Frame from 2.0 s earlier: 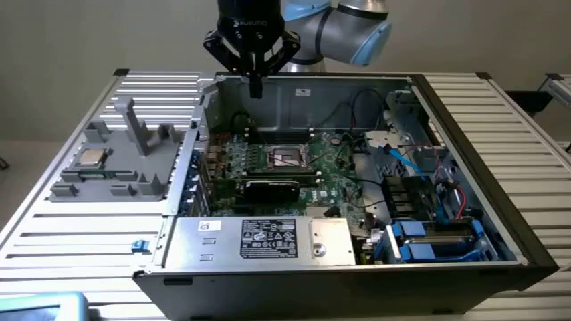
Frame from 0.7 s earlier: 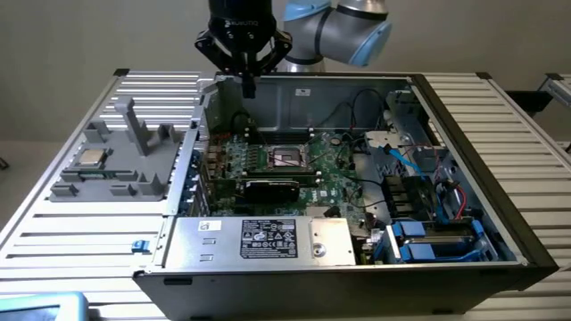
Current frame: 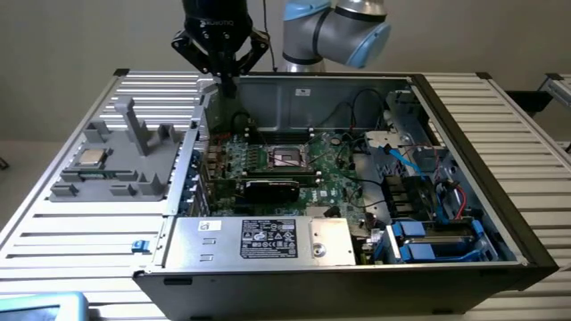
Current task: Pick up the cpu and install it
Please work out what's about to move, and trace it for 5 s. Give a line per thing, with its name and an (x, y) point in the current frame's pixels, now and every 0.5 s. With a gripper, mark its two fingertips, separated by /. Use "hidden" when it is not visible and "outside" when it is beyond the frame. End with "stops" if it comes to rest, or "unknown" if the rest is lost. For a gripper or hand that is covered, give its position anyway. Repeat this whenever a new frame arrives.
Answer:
gripper: (230, 96)/(230, 96) (216, 96)/(215, 96) (202, 96)/(201, 96) (187, 96)/(187, 96) (172, 96)/(172, 96) (158, 96)/(158, 96) (144, 96)/(143, 96) (128, 96)/(128, 96) (114, 97)/(114, 97) (99, 98)/(99, 98) (84, 99)/(84, 98)

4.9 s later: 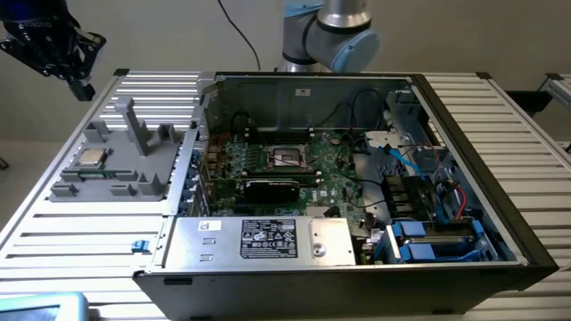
gripper: (87, 98)/(87, 98) (72, 99)/(72, 99) (58, 100)/(57, 100) (45, 99)/(45, 99) (46, 94)/(46, 94) (47, 89)/(47, 89) (40, 87)/(39, 87) (41, 84)/(41, 84) stops

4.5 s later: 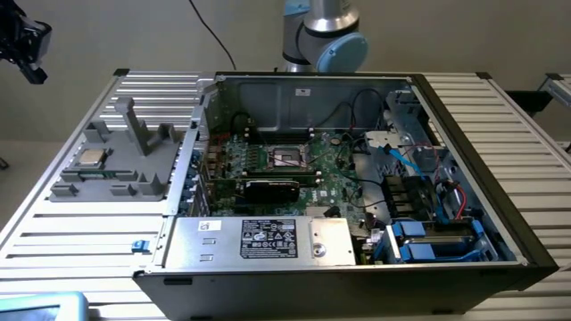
gripper: (40, 82)/(40, 82) (40, 82)/(39, 82) (40, 82)/(39, 82) (40, 82)/(39, 82) (45, 82)/(34, 81) (51, 81)/(27, 80) (56, 80)/(19, 79) (59, 81)/(17, 81) (60, 85)/(19, 86) (62, 89)/(21, 89) (63, 91)/(22, 91)

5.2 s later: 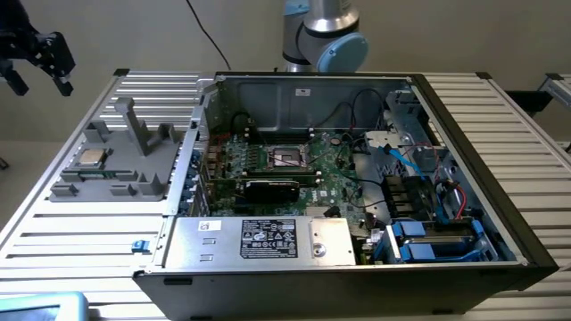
gripper: (66, 93)/(25, 92) (69, 97)/(29, 97) (71, 101)/(31, 102) (74, 105)/(34, 106) (76, 110)/(36, 110) (78, 114)/(40, 115) (82, 119)/(44, 119) (85, 123)/(47, 123) (87, 127)/(50, 127) (89, 131)/(53, 131) (91, 134)/(55, 134)

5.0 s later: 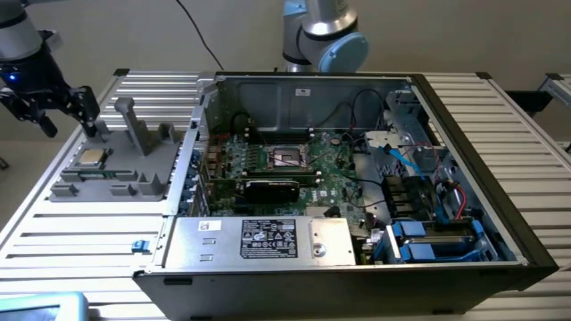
gripper: (91, 134)/(55, 134) (93, 137)/(58, 138) (95, 141)/(60, 141) (97, 144)/(63, 144) (99, 147)/(65, 147) (101, 150)/(68, 150) (103, 153)/(70, 153) stops

